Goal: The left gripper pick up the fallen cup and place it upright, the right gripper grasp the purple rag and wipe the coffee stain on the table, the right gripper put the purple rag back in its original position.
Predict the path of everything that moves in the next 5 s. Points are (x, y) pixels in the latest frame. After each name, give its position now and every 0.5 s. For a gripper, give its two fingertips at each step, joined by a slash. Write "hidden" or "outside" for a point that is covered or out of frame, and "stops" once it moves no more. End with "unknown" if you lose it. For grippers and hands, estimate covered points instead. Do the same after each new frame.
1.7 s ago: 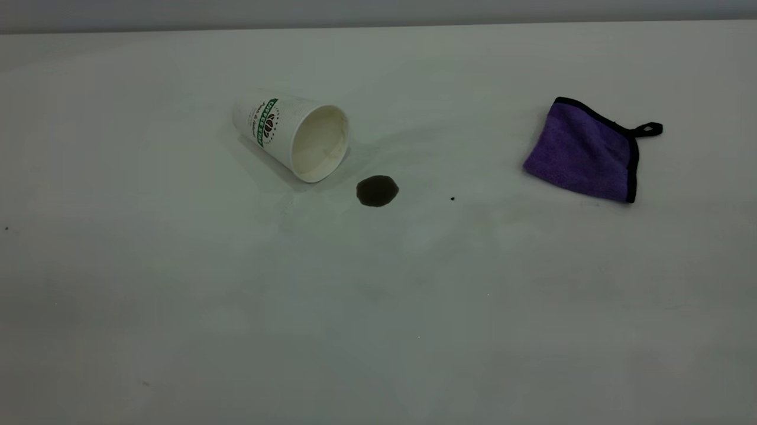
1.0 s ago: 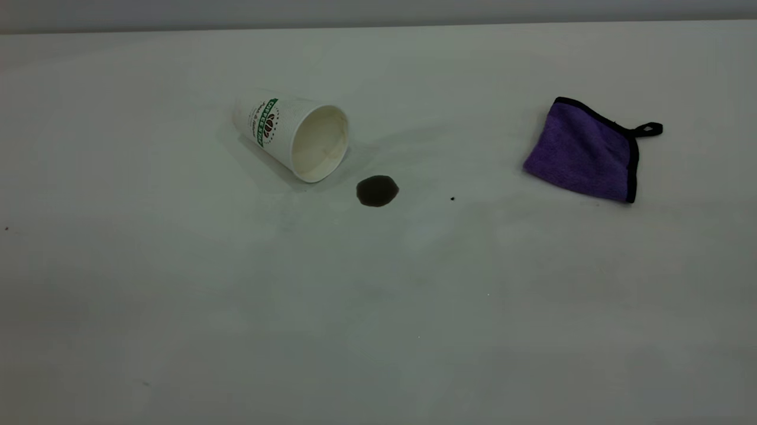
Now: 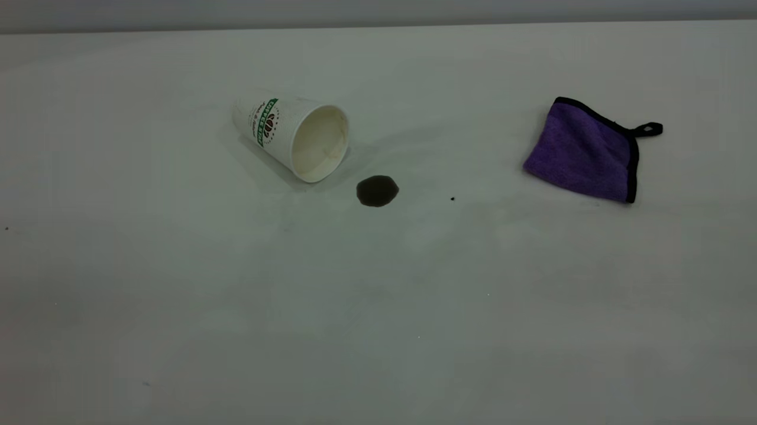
white paper cup: (293, 137) (293, 137) (293, 137) (293, 137) (293, 137) (293, 137) (281, 124) (277, 71) (283, 31) (296, 73) (295, 81)
robot's left gripper: outside outside outside (183, 8)/(245, 51) (274, 73)/(314, 118) (293, 77)/(322, 123) (273, 80)/(289, 114) outside outside (266, 67)/(268, 67) (247, 55)/(287, 60)

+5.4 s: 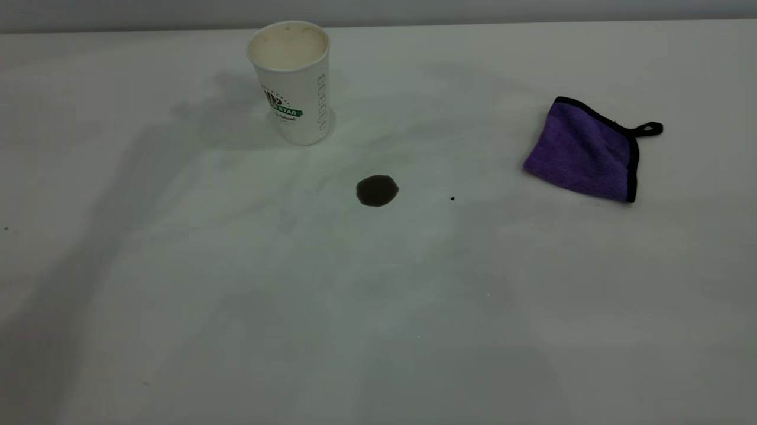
robot's right gripper: outside outside outside outside outside outside outside outside outside (708, 82)/outside (607, 139)/(659, 119)

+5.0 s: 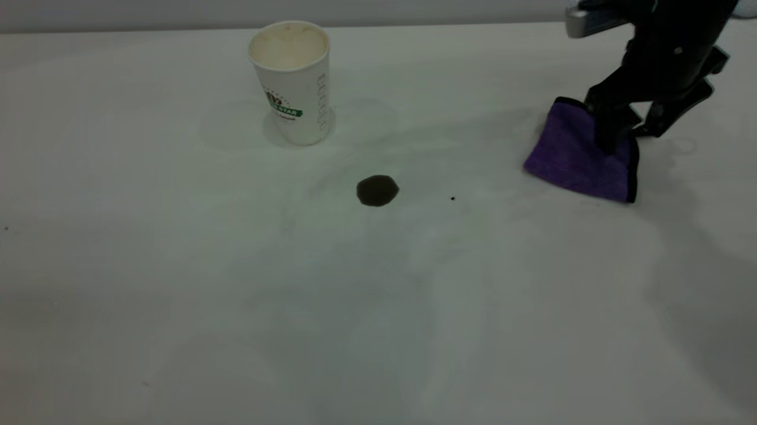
purple rag with black trim: (588, 151) (572, 151) (524, 151) (389, 160) (328, 212) (441, 176) (547, 148) (629, 143) (639, 143) stops
robot's right gripper: (604, 140)/(655, 121) (583, 154)/(626, 134) (538, 150)/(543, 148) (384, 150)/(389, 147) (336, 201)/(341, 198) (417, 164)/(422, 162) (574, 149)/(579, 148) (663, 83)/(724, 71) outside outside outside

